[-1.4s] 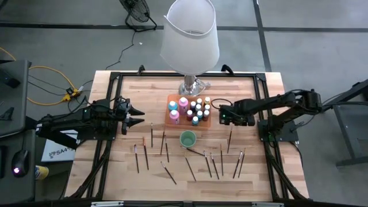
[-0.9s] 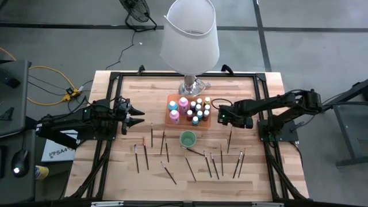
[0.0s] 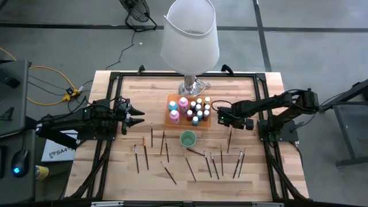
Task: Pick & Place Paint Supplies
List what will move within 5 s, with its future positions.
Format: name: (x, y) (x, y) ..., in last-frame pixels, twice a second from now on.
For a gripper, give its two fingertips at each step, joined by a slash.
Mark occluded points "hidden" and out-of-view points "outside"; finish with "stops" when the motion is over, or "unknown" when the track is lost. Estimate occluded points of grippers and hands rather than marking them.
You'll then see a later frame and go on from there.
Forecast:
thin black paintbrush: (230, 140) (230, 140) (230, 140) (230, 140) (231, 141) (231, 142) (225, 138) (208, 130) (192, 132) (189, 136) (187, 138)
robot's right gripper: (229, 126)/(235, 127) (231, 125)/(234, 126) (231, 125)/(234, 125) (232, 125)/(233, 125) (232, 125)/(232, 125) (231, 128)/(231, 128) (225, 122)/(225, 122) (206, 119)/(206, 119) (188, 121)/(188, 121) (186, 124)/(186, 124) (189, 129)/(189, 129)

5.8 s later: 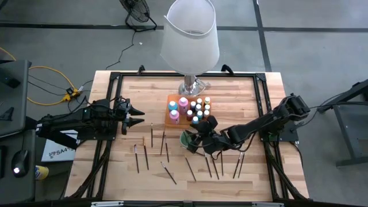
robot's right gripper: (186, 130)/(190, 125) (199, 134)/(202, 132) (225, 148)/(229, 149) (234, 148)/(239, 149) (239, 151)/(245, 152) (243, 149)/(249, 150) (243, 146)/(248, 148) (244, 145)/(246, 145) (244, 147)/(245, 147) stops

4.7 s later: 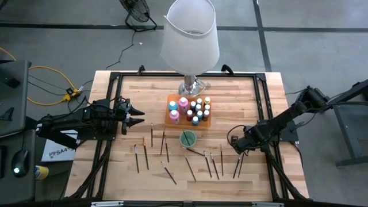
paintbrush with tan bristles: (242, 163) (242, 163) (241, 163) (240, 163) (236, 158) (224, 144) (207, 130) (195, 128) (188, 133) (185, 137) (185, 137)
robot's right gripper: (244, 149)/(245, 149) (244, 150)/(245, 150) (243, 151)/(244, 151) (243, 150)/(243, 150) (238, 146)/(238, 146) (221, 129)/(221, 129) (209, 115)/(209, 115) (191, 118)/(191, 118) (187, 124)/(187, 124) (187, 130)/(190, 126) (208, 144)/(211, 144)

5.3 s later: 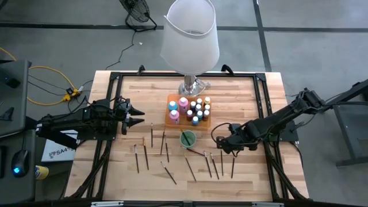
paintbrush with silver ferrule: (233, 164) (233, 164) (233, 164) (233, 164) (233, 164) (233, 164) (233, 164) (233, 164) (234, 164) (227, 158) (214, 143)
robot's right gripper: (228, 147)/(230, 148) (233, 149)/(238, 150) (232, 148)/(237, 149) (232, 151)/(236, 151) (231, 154)/(235, 154) (232, 150)/(236, 151) (232, 148)/(237, 148) (233, 147)/(237, 148) (235, 148)/(235, 148) (225, 146)/(225, 146) (216, 130)/(216, 130)

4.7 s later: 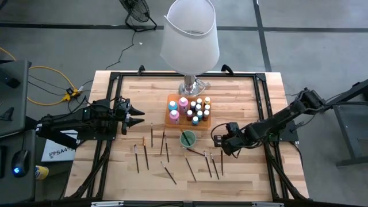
paintbrush with silver ferrule: (222, 154) (209, 136) (197, 128) (188, 134) (186, 138) stops
robot's right gripper: (222, 142)/(222, 142) (212, 121)/(212, 121) (193, 116)/(193, 116) (185, 125)/(185, 125) (186, 128)/(187, 126) (197, 141)/(200, 140) (220, 146)/(223, 146) (221, 142)/(226, 142) (221, 144)/(225, 143) (219, 144)/(223, 144) (220, 147)/(222, 146)

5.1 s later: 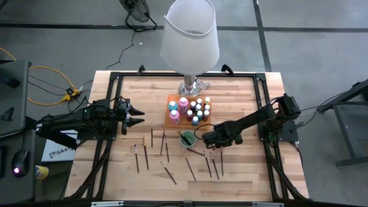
long dark paintbrush: (222, 160) (222, 160) (221, 160) (216, 154) (205, 133) (193, 134) (187, 137) stops
robot's right gripper: (220, 147)/(222, 146) (220, 145)/(221, 145) (219, 146)/(219, 146) (216, 138)/(216, 138) (208, 123)/(208, 123) (193, 128)/(193, 128) (186, 134)/(186, 134) (187, 133)/(188, 129) (201, 136)/(203, 133) (216, 145)/(221, 144) (213, 154)/(218, 152)

